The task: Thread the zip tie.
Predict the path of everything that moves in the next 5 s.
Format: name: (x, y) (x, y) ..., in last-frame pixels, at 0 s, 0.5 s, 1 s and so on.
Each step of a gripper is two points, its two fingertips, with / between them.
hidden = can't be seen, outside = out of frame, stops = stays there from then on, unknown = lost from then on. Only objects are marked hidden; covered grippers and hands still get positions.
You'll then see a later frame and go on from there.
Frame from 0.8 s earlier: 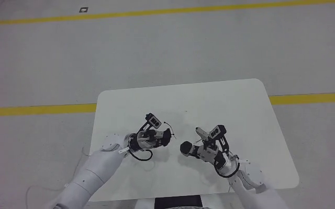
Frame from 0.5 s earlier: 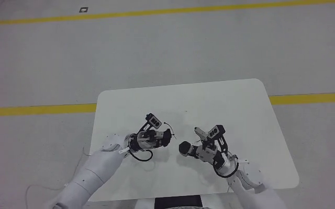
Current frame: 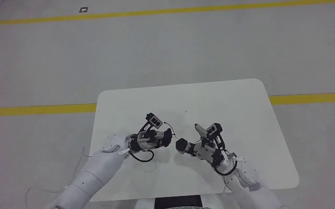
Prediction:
black zip tie: (172, 130) (172, 130) (172, 130) (172, 130) (172, 131) (175, 132) (178, 133) (180, 131) (181, 131) (182, 133) (180, 136)
robot's right gripper: (197, 124)/(176, 144) (186, 129)/(178, 136) (183, 133)/(176, 138) (178, 136)/(173, 141) (176, 135)/(175, 135) (177, 133)/(177, 133) (181, 130)/(181, 130) (188, 127)/(188, 127) (191, 125)/(190, 126) (193, 125)/(193, 125) (197, 124)/(197, 124)

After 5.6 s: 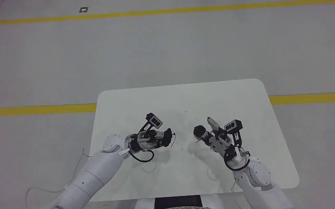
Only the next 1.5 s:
robot's left gripper: (172, 135)/(172, 135) (172, 142)/(172, 142) stops
robot's right gripper: (209, 118)/(195, 128) (220, 115)/(208, 123) (218, 115)/(210, 121) (217, 116)/(219, 118)

